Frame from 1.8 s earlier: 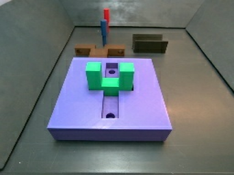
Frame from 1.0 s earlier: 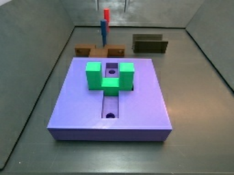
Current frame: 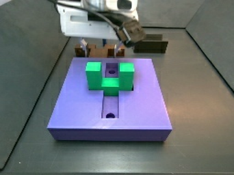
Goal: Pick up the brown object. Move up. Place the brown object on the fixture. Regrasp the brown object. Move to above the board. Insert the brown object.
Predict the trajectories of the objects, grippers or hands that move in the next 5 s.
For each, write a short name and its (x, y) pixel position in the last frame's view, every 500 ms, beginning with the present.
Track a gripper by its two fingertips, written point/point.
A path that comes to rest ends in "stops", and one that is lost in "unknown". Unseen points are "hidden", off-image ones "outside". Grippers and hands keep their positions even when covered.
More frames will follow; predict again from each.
brown T-shaped block: (99, 52) (99, 52) (99, 52) (99, 52) (99, 52) (99, 52) (98, 52) (101, 52) (100, 50) (100, 49) (99, 39)
gripper: (114, 57)/(88, 55) (108, 59)/(83, 56) (109, 61)/(84, 59) (109, 63)/(85, 61) (109, 63)/(85, 61) (109, 63)/(85, 61) (102, 62)/(91, 61) (104, 61)/(94, 61) (104, 61)/(93, 60) (103, 60)/(92, 59) (101, 47)/(90, 47)

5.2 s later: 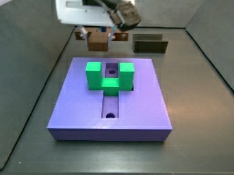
brown T-shaped block: (100, 37) (118, 32) (133, 28) (146, 21) (152, 19) (155, 22) (157, 26) (158, 33) (155, 35) (153, 37) (153, 37)
gripper: (104, 46)/(92, 45) (121, 37)/(108, 37) (137, 29)/(123, 29) (154, 17)/(138, 18) (161, 7)/(146, 7) (165, 10)/(152, 10) (165, 20)/(153, 21) (166, 28)/(155, 29) (162, 32)/(151, 32) (171, 27)/(146, 28) (176, 18)/(150, 18)

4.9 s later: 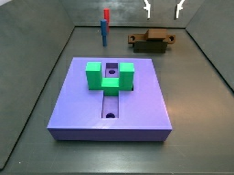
gripper: (175, 17)/(149, 18) (178, 18)/(152, 19) (180, 17)/(154, 18) (181, 15)/(154, 18) (180, 11)/(153, 16) (175, 17)/(149, 22) (174, 24)/(149, 27) (173, 31)/(148, 32) (169, 36)/(145, 36) stops

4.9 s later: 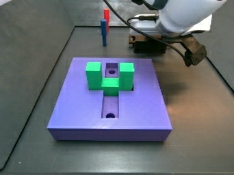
gripper: (169, 37)/(146, 36) (168, 35)/(145, 36) (168, 36)/(145, 36) (168, 35)/(145, 36) (167, 36)/(144, 37) (160, 36)/(150, 37) (162, 36)/(152, 37) (162, 35)/(152, 36) (167, 19)/(156, 20) outside outside

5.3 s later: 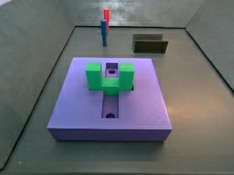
brown T-shaped block: hidden hidden hidden (116, 0) (117, 11) (116, 30) (112, 47) (106, 58) (103, 67) (107, 68) (108, 69)
gripper: outside outside outside outside outside (116, 7)/(104, 3) (110, 32)/(108, 25) (102, 46)/(106, 38) (97, 56)/(101, 46) (104, 57)/(106, 48) (106, 57)/(106, 48)

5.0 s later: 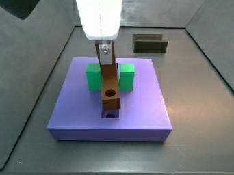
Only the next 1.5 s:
brown T-shaped block: (108, 69) (107, 71) (108, 75) (108, 78)
gripper: (106, 57)/(106, 48) (105, 60)/(106, 51) (107, 63)/(108, 54) (107, 66)/(107, 57)

